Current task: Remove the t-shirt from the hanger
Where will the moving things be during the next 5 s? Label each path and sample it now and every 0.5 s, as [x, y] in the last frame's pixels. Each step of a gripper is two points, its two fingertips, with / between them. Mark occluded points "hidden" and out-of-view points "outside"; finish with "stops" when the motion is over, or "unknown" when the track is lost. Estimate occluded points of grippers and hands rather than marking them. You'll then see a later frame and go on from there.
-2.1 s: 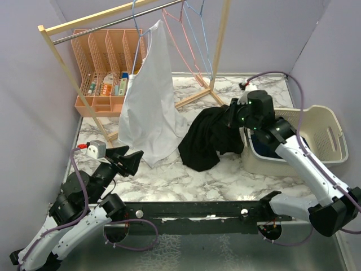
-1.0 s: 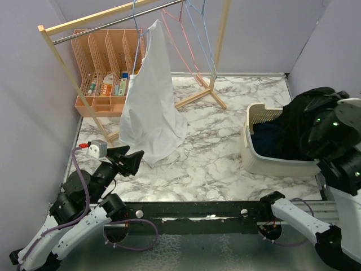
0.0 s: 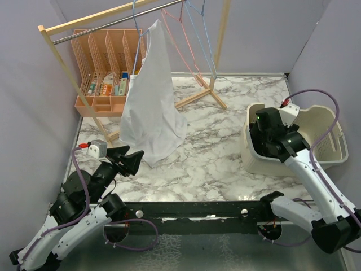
white t-shirt: [152, 107] [152, 107] [152, 107] [153, 106] [156, 103] [162, 98] [163, 95] [161, 89] [158, 81] [171, 102] [180, 140]
blue wire hanger: [142, 45] [142, 45] [142, 45] [142, 45] [145, 44] [149, 44] [148, 46] [148, 45] [149, 39] [162, 70] [175, 130]
robot's left gripper: [130, 146]/[143, 150] [130, 146]/[143, 150] [130, 146]/[142, 150] [130, 146]/[142, 150] [129, 146]/[142, 150] [129, 146]/[142, 150] [129, 146]/[141, 150] [129, 146]/[141, 150] [128, 146]/[141, 150] [128, 146]/[142, 151] [150, 141]/[162, 159]
robot's right gripper: [261, 127]/[279, 137] [225, 100]/[235, 97] [127, 107]/[146, 93] [128, 88]/[153, 80] [121, 88]/[141, 83] [157, 81]/[169, 79] [160, 70]/[170, 67] [158, 74]/[158, 74] [159, 62]/[159, 62] [181, 87]/[181, 87] [202, 155]/[202, 155]

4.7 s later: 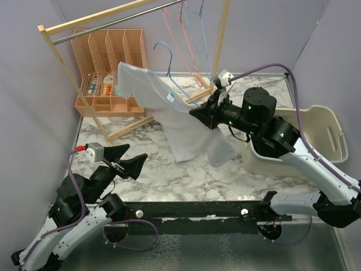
white t-shirt: [178, 114] [180, 154] [178, 167] [174, 171] [170, 173] [165, 174] [160, 175] [159, 179] [158, 182] [161, 180] [164, 179]
blue wire hanger: [168, 88] [178, 151] [177, 161] [168, 161] [157, 160] [145, 158] [145, 157] [160, 159] [174, 161] [183, 155] [192, 146]
robot's left gripper: [131, 144]/[147, 153] [163, 139]/[173, 160] [184, 144]/[188, 164] [191, 155]/[191, 155] [168, 153]/[168, 153] [157, 151]/[157, 151] [149, 148]/[149, 148] [162, 144]/[162, 144] [190, 150]/[190, 150] [190, 145]/[191, 154] [162, 137]/[171, 145]
robot's right gripper: [190, 110]/[190, 110] [205, 165]/[205, 165] [207, 173]/[207, 173] [206, 175]/[206, 174] [210, 179]/[211, 171] [223, 153]/[223, 153] [217, 155]/[217, 155] [222, 160]/[226, 152] [212, 164]/[215, 153] [212, 165]/[212, 165] [221, 160]/[221, 160]

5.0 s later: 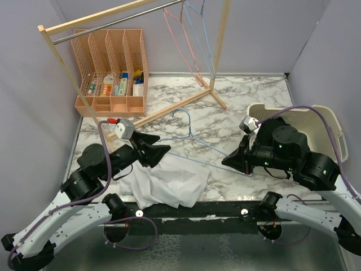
white t-shirt: [164, 179] [164, 179] [164, 179] [164, 179] [164, 179] [164, 179] [164, 179] [164, 178] [183, 156] [232, 107] [264, 91]
blue wire hanger: [192, 146] [180, 89] [169, 41] [164, 45] [158, 49] [153, 51] stops
robot's left gripper: [162, 137]/[171, 145] [137, 143]/[147, 147] [136, 144]/[146, 147] [136, 144]/[146, 147] [136, 144]/[146, 147] [134, 144]/[144, 147] [126, 145]/[136, 146] stops
robot's right gripper: [221, 160]/[221, 160] [197, 108]/[197, 108] [179, 64]/[179, 64] [163, 68]/[163, 68] [171, 120]/[186, 108] [165, 184]/[174, 168] [154, 191]/[163, 175] [160, 185]/[161, 184] [194, 138]/[194, 138] [244, 87]/[244, 87] [299, 33]/[299, 33]

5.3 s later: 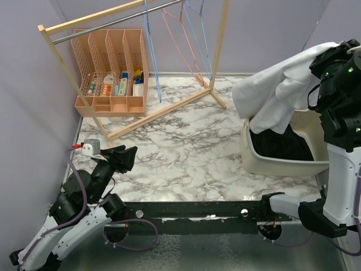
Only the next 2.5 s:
white t-shirt: [279, 88] [277, 110] [273, 127] [272, 132] stops
robot's left gripper: [126, 145]/[136, 146] [127, 145]/[137, 146] [127, 145]/[137, 146] [128, 145]/[138, 146] [128, 145]/[141, 146] [129, 144]/[145, 146]
robot's right gripper: [324, 47]/[324, 47] [306, 92]/[306, 92] [267, 142]/[267, 142] [265, 143]/[268, 146] [265, 115]/[281, 126] [242, 136]/[253, 128]

